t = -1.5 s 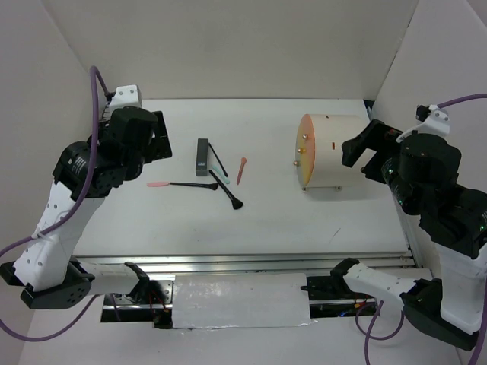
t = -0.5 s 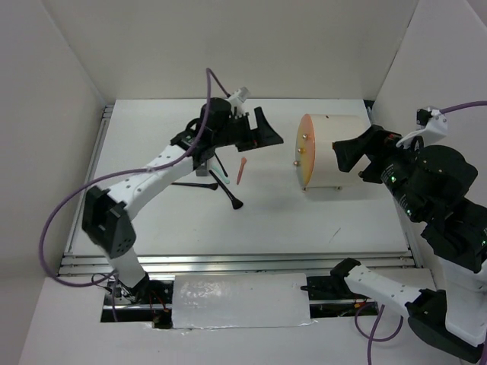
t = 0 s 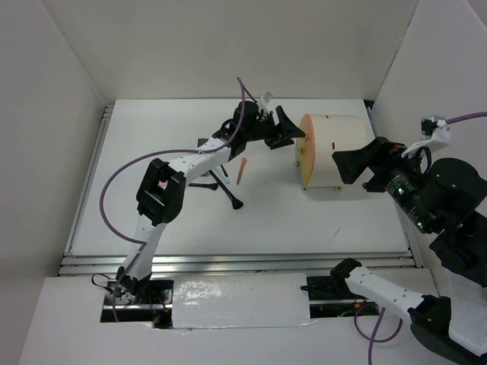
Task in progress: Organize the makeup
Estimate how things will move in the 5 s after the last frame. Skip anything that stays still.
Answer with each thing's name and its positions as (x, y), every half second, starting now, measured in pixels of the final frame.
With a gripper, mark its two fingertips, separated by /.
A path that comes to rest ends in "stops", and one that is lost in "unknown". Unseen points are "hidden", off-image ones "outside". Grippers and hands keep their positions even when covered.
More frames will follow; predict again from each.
orange drawer: (310, 142) (310, 142) (310, 142) (310, 142) (310, 142) (310, 142) (303, 142) (299, 142) stops
robot's left gripper: (293, 142)/(304, 133) (297, 140)/(306, 132) (303, 137)/(308, 132) (302, 136)/(306, 132) (300, 137)/(305, 132) (303, 138)/(306, 133) (289, 139)/(293, 135) (279, 139)/(283, 134) (258, 137)/(270, 124) (221, 148)/(242, 138) (221, 166)/(240, 161)
robot's right gripper: (332, 148)/(362, 153) (326, 147)/(356, 151) (325, 146)/(355, 150) (323, 146)/(353, 149) (320, 147)/(350, 150) (320, 149)/(350, 151) (318, 150)/(348, 153) (316, 148)/(345, 150) (311, 148)/(339, 149) (300, 149)/(327, 151) (297, 152)/(322, 153)

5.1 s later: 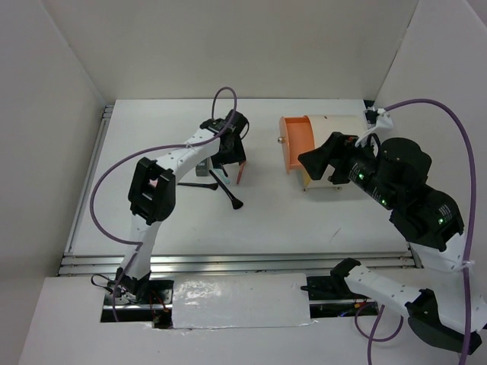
mint green makeup applicator: (220, 174) (220, 174) (220, 174) (220, 174) (221, 175) (222, 175) (222, 175) (222, 173) (222, 168) (266, 108) (291, 112)
robot's left gripper: (221, 167)/(239, 163) (221, 174)/(238, 168) (219, 176)/(233, 171) (219, 178)/(230, 175) (221, 183)/(231, 180) (220, 182)/(230, 179) (223, 181)/(228, 180) (221, 183)/(226, 181) (225, 166)/(230, 164) (248, 134)/(254, 132) (296, 125)/(301, 124)
robot's right gripper: (298, 153)/(323, 153) (301, 155)/(327, 155) (301, 155)/(327, 155) (301, 155)/(327, 155) (301, 155)/(327, 155) (301, 155)/(327, 156) (301, 155)/(327, 156) (301, 156)/(326, 156) (300, 156)/(326, 156) (315, 143)/(343, 148) (344, 136)/(372, 148)

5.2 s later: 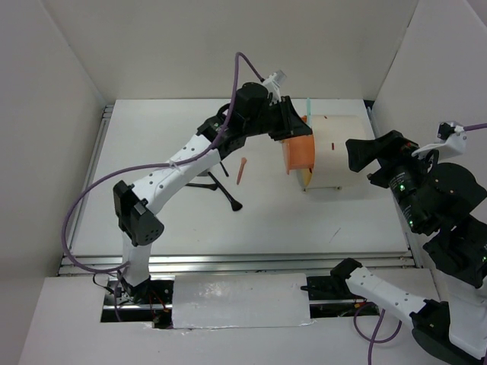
mint green makeup applicator: (309, 114) (308, 119) (304, 140) stops
pink makeup applicator: hidden hidden hidden (157, 184) (157, 184) (157, 184) (157, 184) (157, 185) (158, 183) (166, 170) (170, 160)
robot's left gripper: (306, 131)/(311, 129) (306, 134)/(311, 133) (295, 138)/(318, 133) (213, 128)/(236, 110) (146, 177)/(161, 157) (146, 186)/(160, 168) (151, 193)/(162, 178) (155, 189)/(158, 185) (155, 189)/(158, 185) (159, 173)/(162, 168) (169, 160)/(172, 155)
robot's right gripper: (347, 136)/(375, 148) (352, 139)/(380, 151) (348, 141)/(375, 152) (327, 143)/(356, 150) (289, 155)/(315, 155) (291, 160)/(317, 158) (285, 158)/(311, 157) (286, 156)/(312, 156) (285, 157)/(311, 156) (254, 160)/(277, 156) (187, 180)/(210, 176)

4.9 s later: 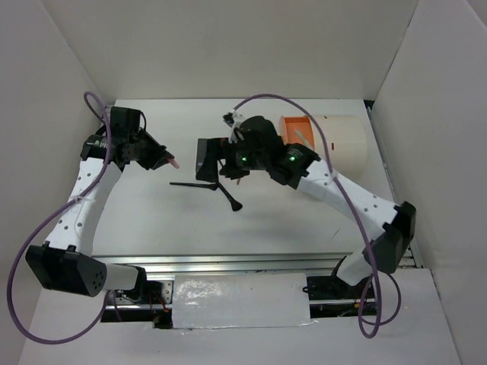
orange drawer: (298, 142) (298, 142) (298, 142) (298, 142) (298, 142) (298, 142) (298, 142) (298, 142) (301, 142) (306, 143) (309, 143)
pink makeup applicator: (170, 160) (169, 164) (168, 169) (169, 173) (177, 169) hidden (302, 145) (298, 144) (299, 144) (302, 144) hidden
robot's left gripper: (168, 160)/(172, 156) (168, 165)/(172, 160) (167, 170)/(171, 165) (166, 172)/(170, 167) (155, 169)/(174, 148) (150, 173)/(172, 155) (157, 182)/(180, 167) (159, 183)/(182, 169) (163, 184)/(186, 171) (167, 187)/(190, 175) (183, 188)/(207, 179)
robot's right gripper: (197, 175)/(219, 171) (171, 182)/(191, 177) (166, 176)/(176, 173) (168, 175)/(168, 175) (175, 173)/(176, 173) (270, 125)/(271, 125) (302, 135)/(304, 136) (291, 123)/(299, 124) (266, 127)/(266, 127) (297, 132)/(297, 132) (307, 132)/(307, 132)

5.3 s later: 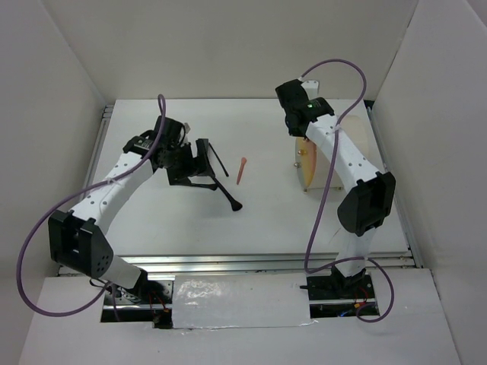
yellow drawer: (304, 154) (304, 154) (304, 154) (304, 154) (304, 154) (303, 154) (302, 153) (296, 150) (292, 150) stops
robot's left gripper: (191, 183)/(214, 174) (244, 169)/(260, 158) (290, 160)/(300, 146) (294, 157)/(300, 145) (298, 153)/(302, 144) (300, 156)/(302, 149) (297, 154)/(299, 148) (281, 148)/(283, 143) (275, 151)/(277, 145) (258, 151)/(268, 134) (193, 146)/(217, 136)
robot's right gripper: (307, 131)/(307, 131) (309, 104)/(335, 113) (320, 138)/(343, 143) (316, 143)/(339, 147) (316, 143)/(338, 147) (316, 143)/(338, 147) (315, 144)/(337, 148) (310, 145)/(332, 149) (309, 145)/(331, 149) stops

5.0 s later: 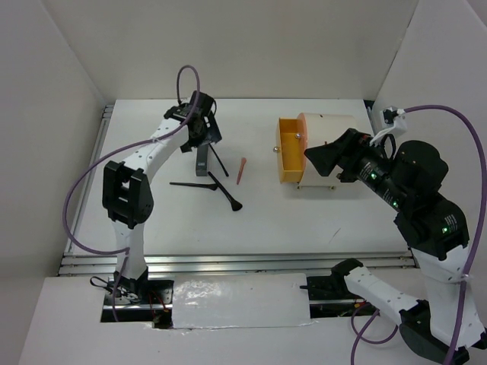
dark gray rectangular box: (202, 157) (202, 157) (199, 155) (209, 120) (275, 103) (281, 115) (286, 131) (288, 140) (293, 150) (294, 150) (298, 150)
robot's left gripper: (191, 150)/(215, 141) (186, 165)/(209, 163) (192, 166)/(204, 165) (206, 131)/(218, 127) (272, 121)/(280, 113) (280, 132)/(288, 124) (283, 147)/(291, 140) (281, 150)/(295, 137) (275, 147)/(288, 137) (270, 151)/(270, 151) (282, 154)/(285, 152)

